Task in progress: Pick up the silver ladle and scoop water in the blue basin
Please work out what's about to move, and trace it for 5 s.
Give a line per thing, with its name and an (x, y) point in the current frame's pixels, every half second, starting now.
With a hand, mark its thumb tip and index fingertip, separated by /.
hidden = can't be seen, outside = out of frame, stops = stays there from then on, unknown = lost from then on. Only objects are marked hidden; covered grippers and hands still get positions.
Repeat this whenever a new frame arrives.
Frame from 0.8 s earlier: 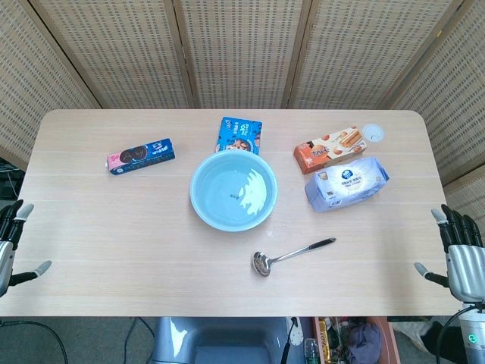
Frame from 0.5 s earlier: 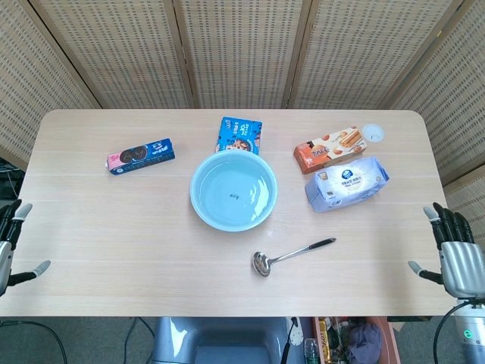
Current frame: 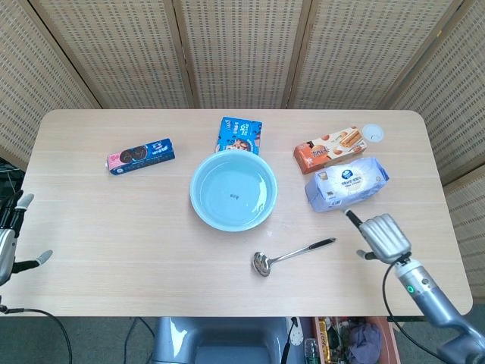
silver ladle with black handle: (291, 255) (291, 255) (291, 255) (291, 255) (291, 255) (293, 258) (298, 256) (303, 248) (298, 222) (285, 191) (273, 174)
left robot hand: (52, 252)/(33, 195) (52, 248)/(35, 192) (54, 247)/(37, 192) (54, 247)/(38, 192) (54, 247)/(38, 191) (54, 247)/(38, 192) stops
right robot hand: (358, 252)/(345, 210) (330, 256)/(314, 233) (321, 253)/(308, 239) (317, 252)/(307, 240) (314, 251)/(307, 242) (314, 254)/(307, 246) (320, 253)/(314, 245) (325, 244)/(320, 237) (322, 218)/(318, 211) (309, 190)/(304, 182) (291, 174)/(286, 167)

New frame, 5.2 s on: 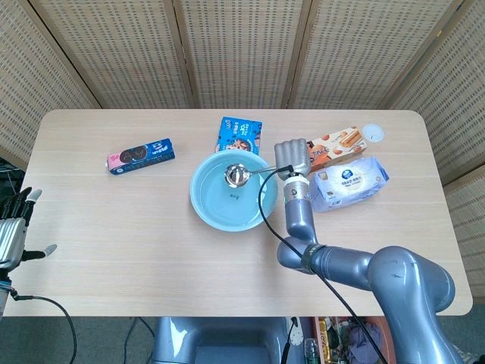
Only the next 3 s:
silver ladle with black handle: (269, 169) (266, 162) (270, 167) (265, 176) (258, 184) (262, 179) (271, 175)
right robot hand: (283, 170)/(279, 162) (274, 163)/(268, 156) (275, 167)/(269, 161) (272, 177)/(267, 170) (271, 187)/(266, 179) (277, 180)/(271, 173) (286, 177)/(281, 169)

